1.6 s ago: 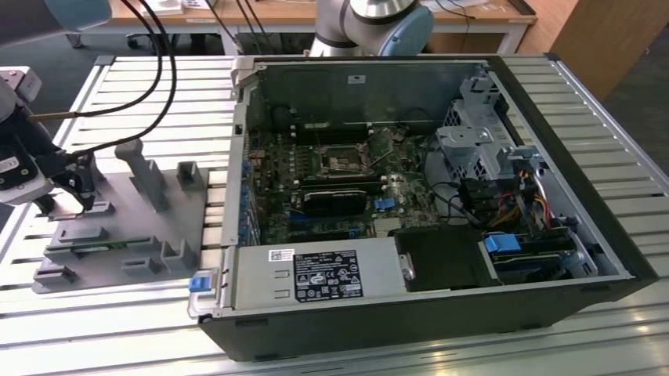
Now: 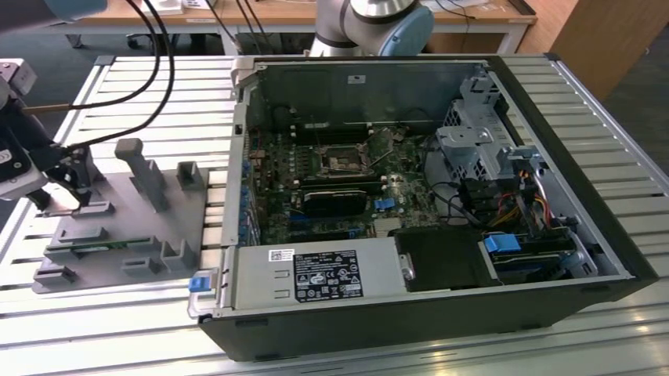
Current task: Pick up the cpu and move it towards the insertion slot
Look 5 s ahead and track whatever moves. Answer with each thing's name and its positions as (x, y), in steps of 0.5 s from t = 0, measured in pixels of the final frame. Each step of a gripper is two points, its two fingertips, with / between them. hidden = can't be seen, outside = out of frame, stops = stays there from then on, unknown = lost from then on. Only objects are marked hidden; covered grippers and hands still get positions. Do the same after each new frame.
square silver CPU: (63, 203) (61, 201) (59, 200) (58, 199) (56, 197) (54, 195) (52, 192) (50, 190) (49, 188) stops
gripper: (83, 201)/(48, 204) (82, 199)/(47, 202) (80, 198)/(45, 201) (79, 196)/(44, 199) (78, 195)/(42, 198) (76, 193)/(40, 196) (74, 190)/(37, 193) (72, 188)/(35, 191) (70, 186)/(33, 189) stops

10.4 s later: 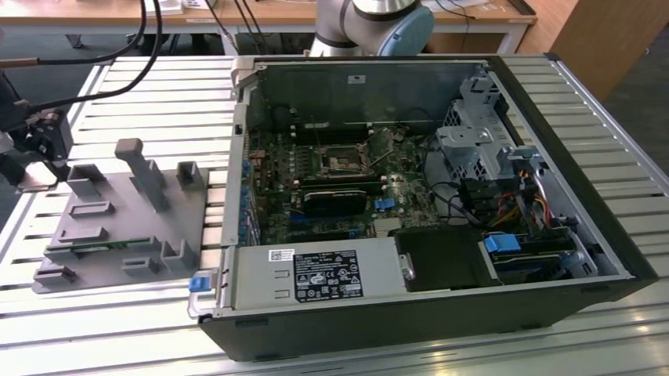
square silver CPU: (39, 178) (38, 176) (37, 175) (35, 173) (33, 171) (30, 168) (28, 166) (26, 163) (23, 161) (20, 158) (17, 156)
gripper: (61, 176)/(22, 179) (60, 175)/(21, 178) (59, 173)/(20, 176) (58, 172)/(19, 175) (56, 170)/(16, 173) (54, 168)/(14, 171) (51, 165)/(11, 168) (49, 162)/(8, 165) (47, 160)/(6, 163) (45, 158)/(3, 161) (43, 155)/(1, 158)

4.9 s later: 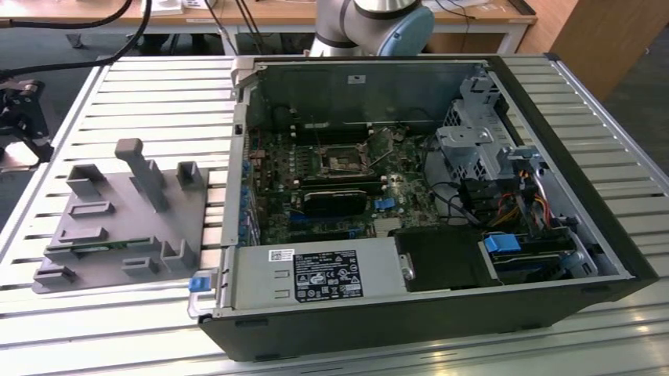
square silver CPU: (18, 157) (16, 155) (14, 153) (12, 150) (10, 149) (8, 147) (7, 145) (4, 144) (3, 143) stops
gripper: (43, 156)/(2, 159) (41, 154)/outside (40, 152)/outside (38, 151)/outside (37, 149)/outside (35, 147)/outside (34, 146)/outside (33, 144)/outside (32, 143)/outside stops

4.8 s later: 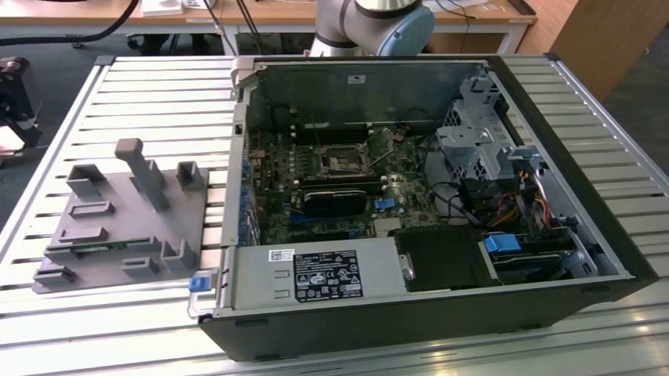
square silver CPU: (1, 140) (1, 139) (3, 139) (7, 139) (11, 138) (12, 135) (6, 129) (2, 122) (0, 116) (0, 109) (0, 103)
gripper: (29, 140)/outside (29, 139)/outside (32, 138)/outside (36, 138)/outside (41, 138)/outside (41, 136)/outside (35, 129)/outside (28, 121)/outside (23, 114)/outside (17, 106)/outside (12, 99)/outside

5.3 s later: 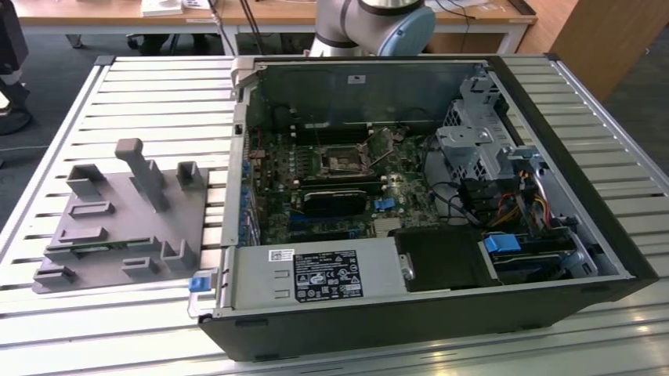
square silver CPU: (0, 99) (0, 99) (3, 99) (8, 99) (14, 99) (22, 99) (28, 99) (34, 99) (40, 99) (46, 99) (52, 99)
gripper: (16, 99)/outside (23, 99)/outside (31, 99)/outside (40, 99)/outside (46, 98)/outside (53, 98)/(5, 100) (59, 98)/(11, 100) (65, 98)/(17, 100) (69, 98)/(21, 100) (75, 98)/(27, 100) (81, 97)/(33, 99)

